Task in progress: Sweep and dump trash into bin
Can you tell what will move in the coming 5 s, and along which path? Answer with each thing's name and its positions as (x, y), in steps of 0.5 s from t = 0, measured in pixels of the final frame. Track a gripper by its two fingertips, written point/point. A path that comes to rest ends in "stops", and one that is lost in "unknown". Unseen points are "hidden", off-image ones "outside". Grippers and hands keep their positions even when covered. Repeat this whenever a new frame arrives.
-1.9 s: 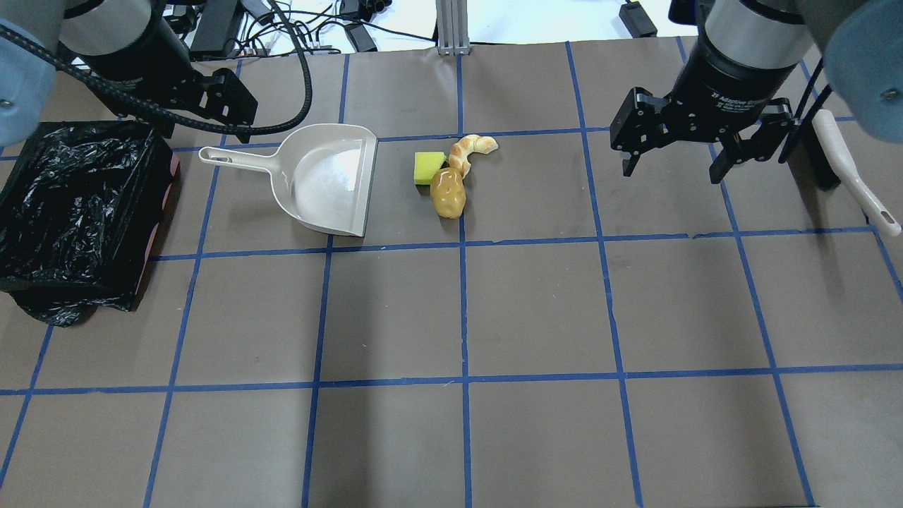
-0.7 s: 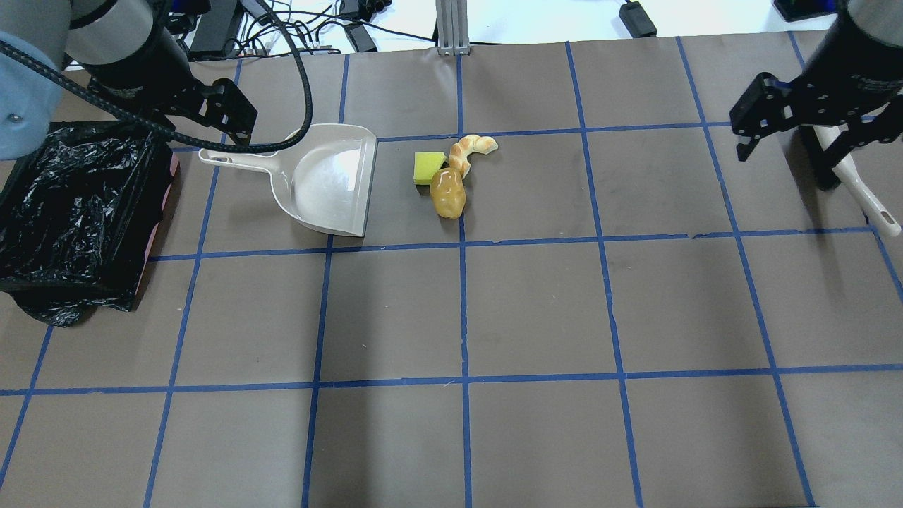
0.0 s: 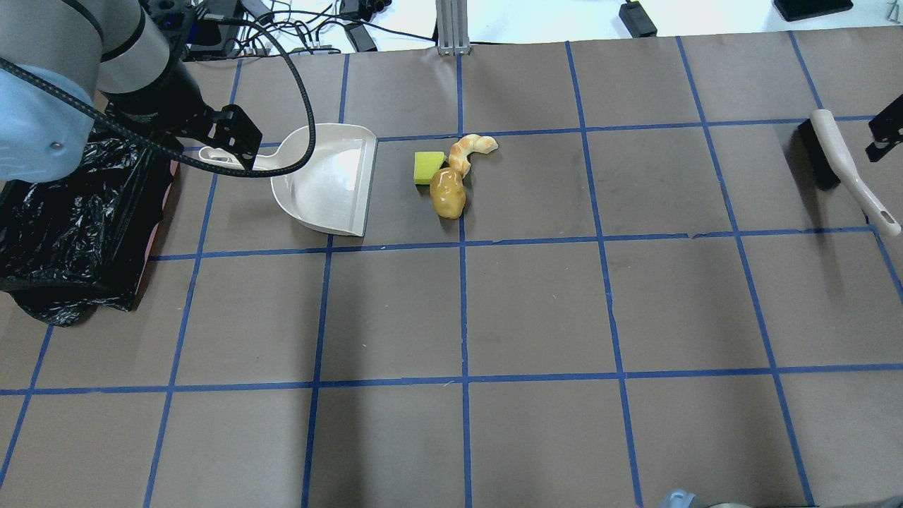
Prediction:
white brush with black bristles: (842, 164) (842, 164) (842, 164) (842, 164) (842, 164) (844, 164) (846, 164) (837, 161) (806, 152) (770, 144) (695, 149)
robot's left gripper: (184, 157)/(250, 165) (167, 155)/(232, 171) (148, 132)/(208, 160) (160, 115)/(208, 151) (178, 117)/(208, 162) (212, 119)/(220, 167) (225, 119)/(222, 163) (224, 123)/(220, 167) (229, 131)/(226, 173) (233, 126)/(230, 167) (238, 131)/(234, 170)
robot's right gripper: (873, 158)/outside (886, 175)/outside (865, 193)/outside (852, 211)/(901, 209) (856, 221)/(896, 219) (859, 223)/(892, 223) (866, 223)/(884, 223) (865, 223)/(881, 223) (853, 216)/(868, 217) (782, 202)/(798, 204) (695, 196)/(710, 198)

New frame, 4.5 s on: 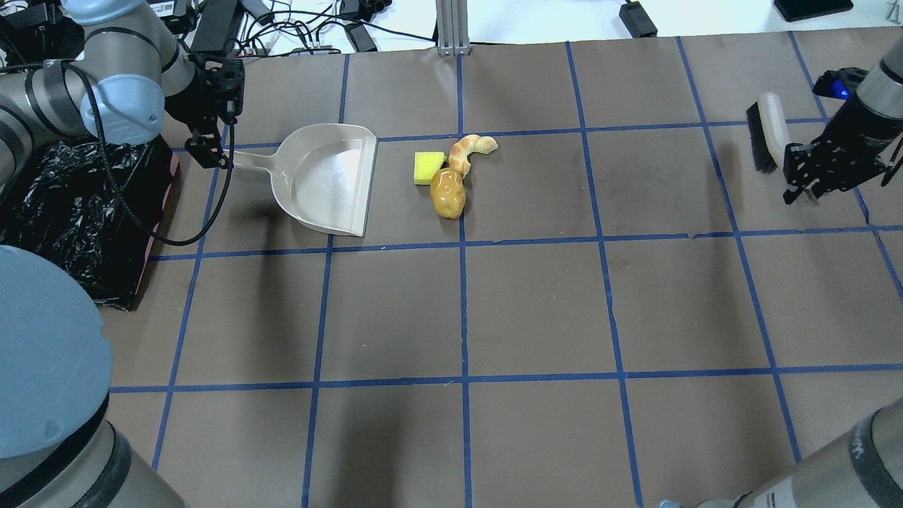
white brush with black bristles: (777, 144) (702, 148) (627, 153) (569, 162) (542, 164) (531, 162) (525, 164) (510, 171) (489, 179) (449, 182) (403, 178)
yellow sponge: (429, 168) (429, 168) (429, 168) (429, 168) (429, 168) (429, 168) (429, 168) (429, 168) (423, 170) (398, 176) (369, 174)
golden-brown toy potato: (449, 193) (449, 193) (449, 193) (449, 193) (449, 193) (449, 193) (449, 193) (449, 193) (446, 195) (422, 197) (391, 202)
toy croissant: (470, 151) (470, 151) (470, 151) (470, 151) (470, 151) (470, 151) (470, 151) (468, 151) (458, 152) (427, 158) (393, 159)
robot's left gripper: (233, 126)/(230, 167) (237, 131)/(234, 170) (239, 138)/(236, 175) (228, 146)/(225, 181) (227, 152)/(225, 178) stops
robot's right gripper: (789, 203)/(805, 205) (703, 196)/(718, 198) (628, 203)/(643, 204) (583, 215)/(598, 214) (546, 221)/(561, 221) (532, 211)/(546, 210) (523, 216)/(538, 216) (505, 224)/(520, 225) (482, 230)/(496, 231) (444, 232)/(458, 234) (399, 227)/(413, 231)

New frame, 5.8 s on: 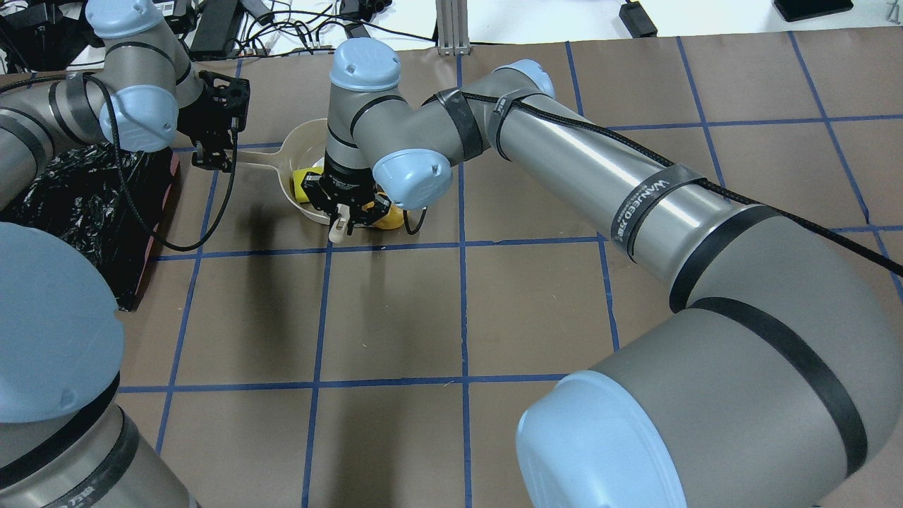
white brush with black bristles: (347, 179) (359, 177) (371, 175) (383, 172) (385, 205) (382, 237) (371, 260) (365, 253) (350, 233) (334, 214) (321, 209)
robot's right gripper: (335, 226)/(349, 231) (314, 213)/(328, 219) (328, 203)/(343, 208) (360, 222)/(374, 229) (367, 253)/(380, 263) (344, 289)/(356, 299) (326, 300)/(337, 310) (318, 290)/(330, 299) (299, 269)/(311, 278) (279, 250)/(292, 260) (261, 244)/(274, 254)

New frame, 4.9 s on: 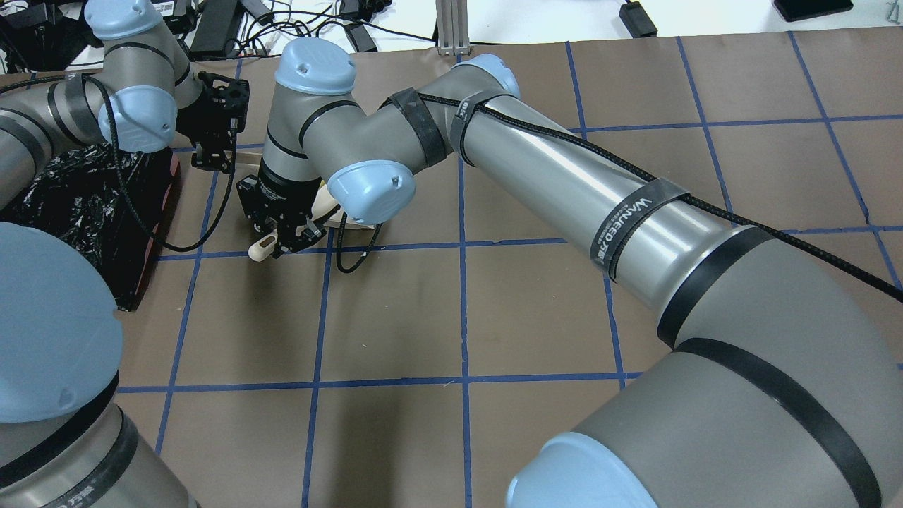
beige dustpan: (317, 171) (315, 169) (315, 169) (315, 168) (312, 156) (307, 138) (282, 104) (231, 72) (160, 61) (92, 72) (39, 93)
white brush with black bristles: (323, 209) (317, 208) (348, 196) (383, 182) (455, 155) (546, 120) (634, 100) (694, 113) (720, 139) (717, 148) (717, 151)
yellow sponge: (309, 178) (309, 175) (310, 174) (310, 173) (306, 162) (300, 146) (274, 118) (222, 90) (156, 81) (92, 95) (30, 119)
golden-brown toy potato: hidden hidden hidden hidden hidden (344, 110) (318, 79) (261, 39) (187, 24) (115, 32) (47, 53)
toy croissant: hidden hidden hidden (332, 155) (328, 144) (322, 128) (294, 95) (241, 62) (172, 50) (104, 64) (40, 87)
robot's left gripper: (233, 157)/(230, 172) (231, 156)/(229, 171) (231, 156)/(229, 170) (232, 154)/(230, 169) (234, 151)/(232, 166) (224, 140)/(223, 155) (191, 119)/(192, 135) (130, 101)/(133, 118) (60, 103)/(66, 120) outside/(1, 145) outside
robot's right gripper: (264, 244)/(277, 254) (253, 244)/(265, 255) (252, 242)/(263, 255) (319, 223)/(331, 234) (429, 191)/(444, 199) (538, 169)/(554, 172) (630, 155)/(647, 156) (705, 171)/(722, 170) (734, 197)/(750, 197) (730, 206)/(746, 206) (731, 208)/(746, 207)

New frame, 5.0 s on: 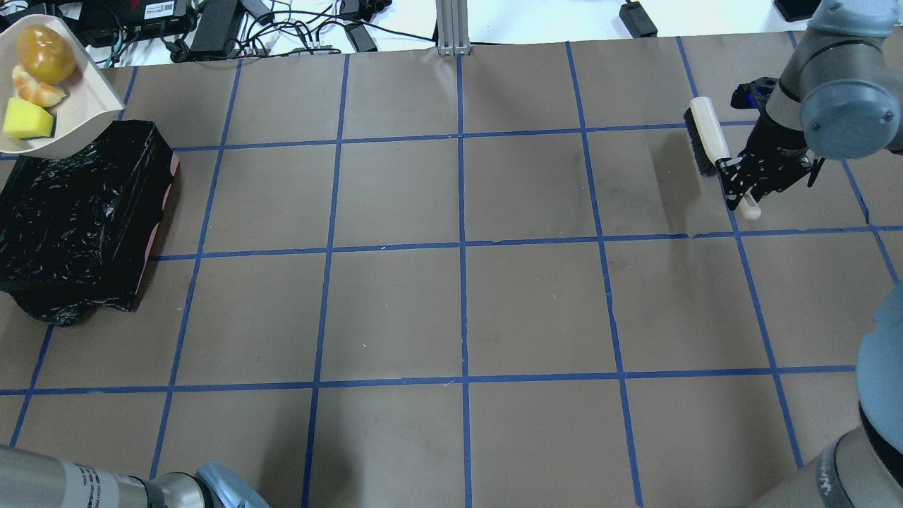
beige dustpan: (38, 93) (13, 132) (8, 156) (6, 177) (4, 195) (6, 206) (8, 217) (10, 224) (10, 219) (9, 213) (8, 206)
white brush with black bristles: (717, 151) (719, 160) (720, 161) (721, 162) (720, 163) (720, 164) (720, 166) (718, 169) stops
yellow sponge: (28, 120) (4, 162) hidden hidden hidden hidden hidden hidden hidden hidden hidden
golden-brown toy potato: (45, 54) (21, 100) (12, 129) (6, 156) (1, 177) (1, 189) (4, 202) (30, 227) (88, 257) hidden hidden
toy croissant: (38, 87) (12, 132) hidden hidden hidden hidden hidden hidden (2, 199) (6, 199) (10, 199)
robot's right gripper: (731, 208)/(746, 208) (734, 214)/(749, 214) (730, 225)/(745, 225) (733, 220)/(749, 220) (733, 220)/(749, 220) (733, 220)/(749, 220) (733, 222)/(748, 222) (732, 223)/(748, 222) (721, 219)/(765, 218) (726, 201)/(782, 199) (766, 157)/(835, 153)

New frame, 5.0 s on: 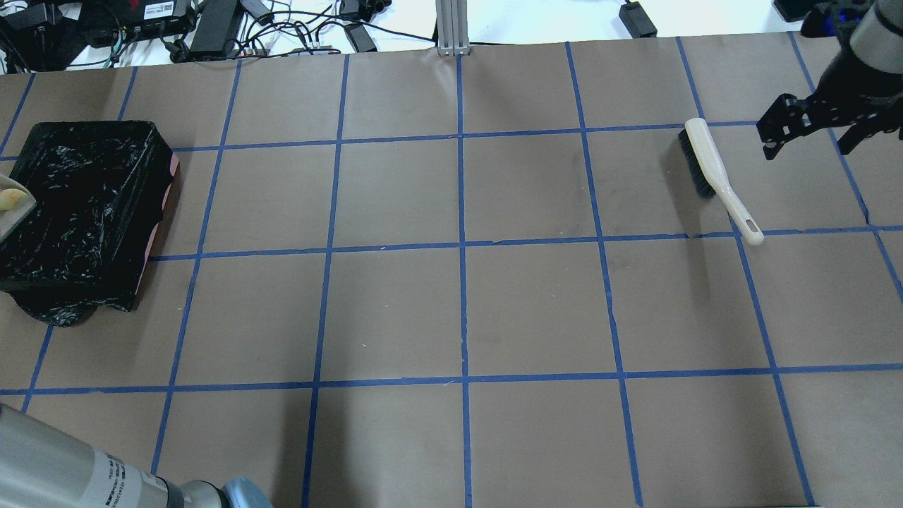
beige dustpan: (8, 206) (7, 201) (10, 195) (7, 177) (9, 167) (13, 161) (69, 155) (172, 142) (247, 154) (285, 160) (302, 164)
yellow sponge: hidden hidden hidden (9, 204) (48, 226) stops
toy croissant: (10, 199) (85, 254) stops
robot's left gripper: outside outside outside outside outside outside outside (69, 88)/(59, 107) (154, 130)/(148, 147) (198, 140)/(194, 155) (216, 145)/(211, 160)
robot's right gripper: (767, 157)/(836, 152) (787, 141)/(866, 135) (734, 143)/(812, 137) (652, 145)/(722, 141) (646, 157)/(717, 152) (627, 169)/(699, 161) stops

